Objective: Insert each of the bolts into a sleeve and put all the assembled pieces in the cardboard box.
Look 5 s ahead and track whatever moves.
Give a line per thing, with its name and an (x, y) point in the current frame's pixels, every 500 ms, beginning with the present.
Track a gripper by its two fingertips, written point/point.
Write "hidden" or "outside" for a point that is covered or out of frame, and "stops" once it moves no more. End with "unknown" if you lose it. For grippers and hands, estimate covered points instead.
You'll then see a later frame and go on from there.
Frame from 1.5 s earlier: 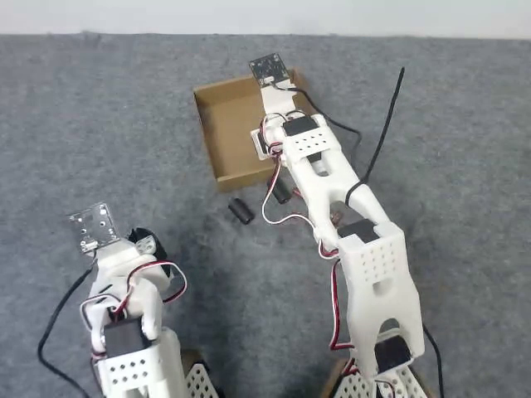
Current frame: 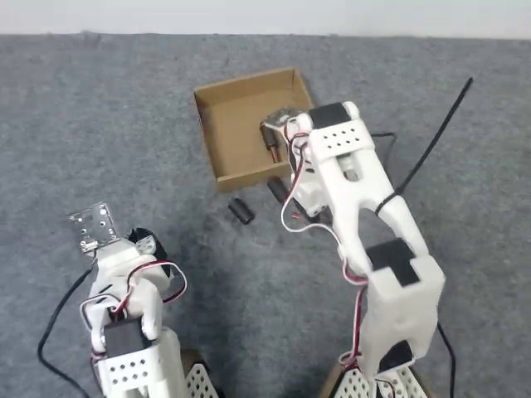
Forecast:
black sleeve: (280, 190) hidden hidden hidden hidden hidden (368, 210) (394, 239) hidden hidden hidden
left gripper: (134, 231)/(140, 229) (134, 231)/(140, 229) (134, 231)/(140, 229) (134, 231)/(140, 229) (134, 231)/(140, 229) (134, 231)/(140, 229) (134, 231)/(140, 229) (134, 231)/(140, 229) (134, 231)/(140, 229) (138, 236)/(144, 235) (182, 225)/(191, 228)
right gripper: (310, 219)/(325, 211) (297, 211)/(312, 202) (283, 203)/(300, 193) (275, 195)/(290, 185) (275, 193)/(285, 187) (314, 201)/(326, 197) (353, 209)/(366, 207) (388, 239)/(402, 239) (401, 267)/(413, 269) (406, 268)/(418, 269) (406, 267)/(419, 269)

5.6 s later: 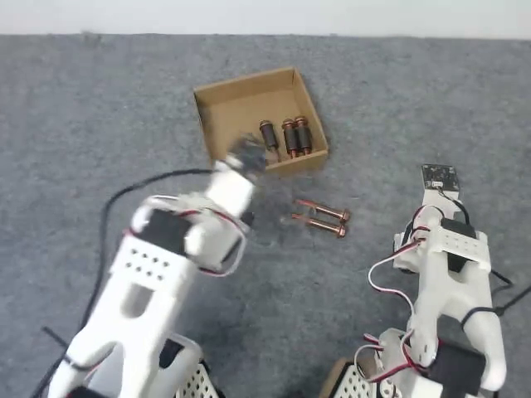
left gripper: (235, 211)/(247, 220) (280, 221)/(283, 237) (311, 211)/(312, 231) (318, 217)/(316, 237) (320, 217)/(318, 237) (321, 215)/(319, 233) (320, 216)/(319, 229) (321, 217)/(320, 226) (324, 213)/(324, 222) (324, 205)/(326, 214) (305, 190)/(309, 197)
right gripper: (407, 266)/(419, 268) (431, 272)/(443, 276) stops

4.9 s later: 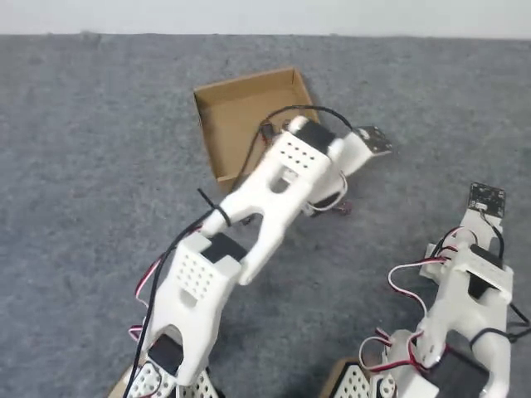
black sleeve: hidden hidden hidden hidden hidden hidden (305, 119) (271, 169) (246, 206) stops
left gripper: (314, 191)/(318, 199) (269, 185)/(275, 191) (211, 213)/(218, 216) (153, 241)/(161, 241) (129, 253)/(138, 252) (129, 254)/(138, 253) (129, 254)/(138, 253) (129, 254)/(138, 253) (137, 237)/(145, 237) (155, 196)/(164, 196) (173, 155)/(184, 155)
right gripper: (431, 274)/(443, 278) (431, 274)/(443, 278) (427, 247)/(440, 250) (423, 221)/(436, 223) (400, 180)/(414, 180) (361, 136)/(375, 134) (308, 123)/(323, 118) (263, 174)/(279, 164) (238, 214)/(253, 202) stops

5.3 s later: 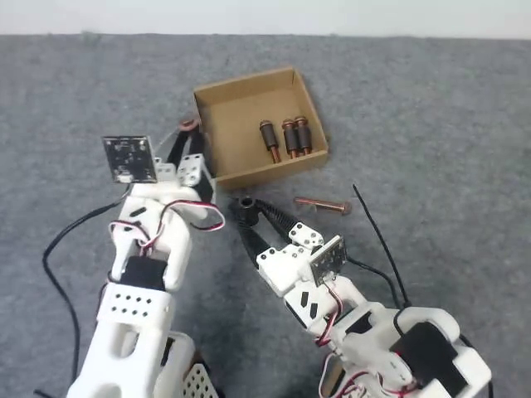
black sleeve: (246, 206) (246, 206) (246, 206) hidden hidden hidden (246, 208) (247, 208) (249, 208) (258, 201) (274, 176)
copper bolt: (189, 127) (229, 123) (233, 152) (239, 163) (245, 178) (246, 196) (246, 198) (246, 200) (248, 200) (257, 196) (273, 170)
left gripper: (184, 130)/(195, 130) (223, 126)/(236, 128) (227, 155)/(240, 158) (233, 166)/(246, 168) (238, 181)/(251, 183) (239, 197)/(258, 202) (234, 199)/(276, 211) (225, 196)/(266, 207) (212, 191)/(246, 199) (146, 186)/(153, 186) (143, 203)/(151, 202)
right gripper: (239, 213)/(255, 202) (239, 213)/(255, 202) (239, 213)/(255, 202) (239, 213)/(255, 202) (239, 213)/(255, 203) (238, 215)/(254, 204) (238, 215)/(254, 204) (240, 214)/(256, 202) (241, 213)/(257, 202) (250, 206)/(266, 195) (266, 180)/(283, 171)

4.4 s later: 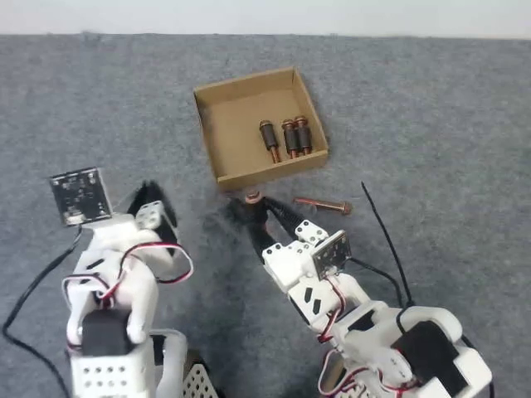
black sleeve: (255, 206) (271, 181) (287, 156) (303, 131) hidden hidden hidden hidden hidden hidden hidden
copper bolt: (254, 201) (270, 176) (287, 150) (303, 125) (282, 115) (261, 105) (240, 95) hidden (245, 141) (246, 138) hidden
left gripper: (146, 183)/(154, 182) (144, 200)/(151, 199) (142, 216)/(149, 215) (139, 232)/(146, 231) stops
right gripper: (247, 211)/(263, 200) (263, 185)/(279, 176) (279, 159)/(296, 151) (295, 133)/(312, 127) (275, 124)/(291, 118) (255, 115)/(270, 109) (236, 106)/(250, 100) (242, 139)/(255, 134) (241, 148)/(254, 143) (243, 145)/(258, 139) (243, 145)/(261, 138)

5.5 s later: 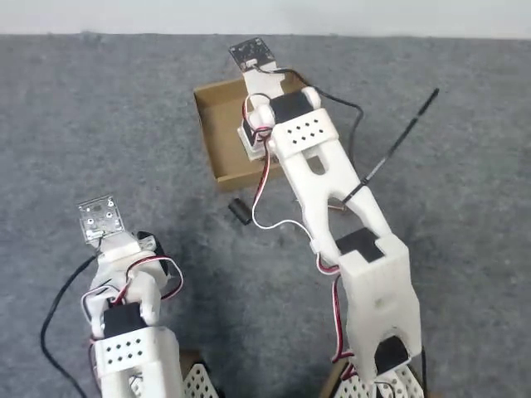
right gripper: (252, 149)/(270, 143) (265, 162)/(283, 156) (268, 200)/(285, 191) (255, 225)/(271, 213) (238, 224)/(253, 211) (237, 212)/(253, 200) (236, 212)/(252, 200) (236, 215)/(250, 204) (236, 214)/(247, 205) (243, 218)/(254, 210) (296, 233)/(308, 229)

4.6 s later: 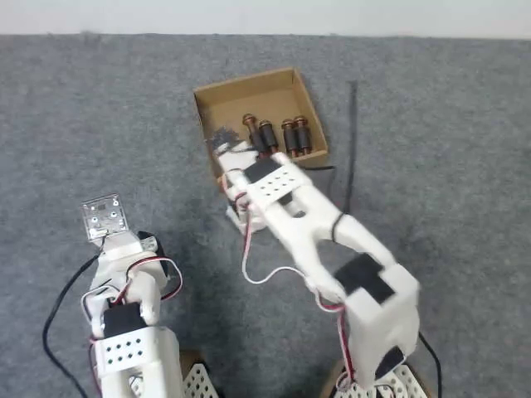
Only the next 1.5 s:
right gripper: (245, 219)/(256, 211) (309, 237)/(321, 233) (374, 255)/(386, 256) (426, 269)/(438, 274)

